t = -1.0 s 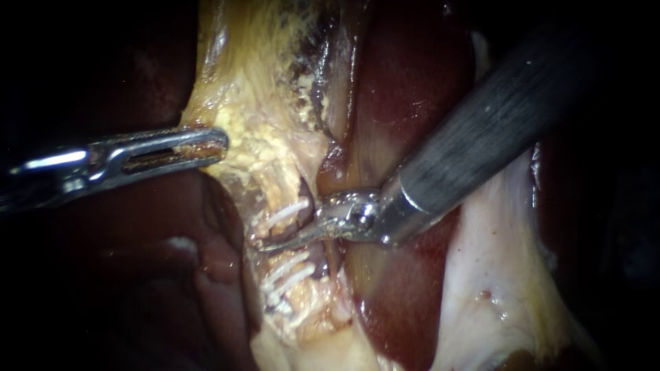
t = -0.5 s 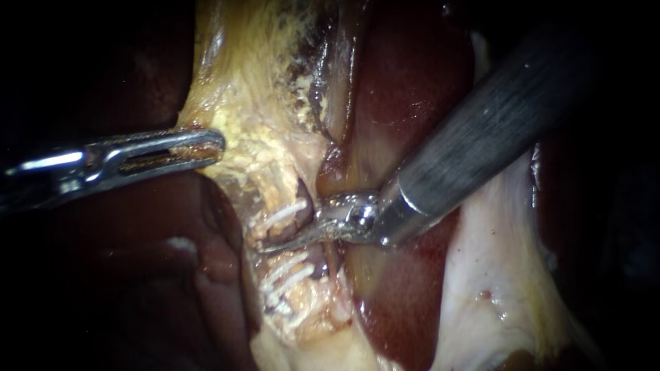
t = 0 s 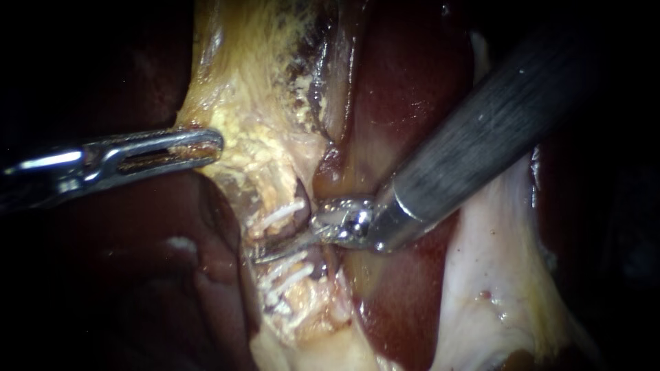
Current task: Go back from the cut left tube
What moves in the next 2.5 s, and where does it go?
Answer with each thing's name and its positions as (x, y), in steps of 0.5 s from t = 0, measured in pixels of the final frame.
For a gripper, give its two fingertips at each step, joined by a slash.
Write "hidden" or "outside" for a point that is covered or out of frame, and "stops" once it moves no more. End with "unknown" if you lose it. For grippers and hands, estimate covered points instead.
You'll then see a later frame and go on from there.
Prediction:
yellowish gallbladder: (266, 94) (266, 94) (261, 92) (259, 91) (267, 88) (287, 84)
left gripper: (222, 139)/(218, 154) (222, 139)/(218, 154) (218, 135)/(213, 149) (214, 132)/(210, 146) (228, 128)/(224, 143) (265, 125)/(261, 139)
right gripper (scissors): (254, 250)/(255, 262) (255, 246)/(258, 271) (283, 239)/(294, 277) (325, 219)/(343, 268) (359, 198)/(381, 251) (376, 189)/(398, 244)

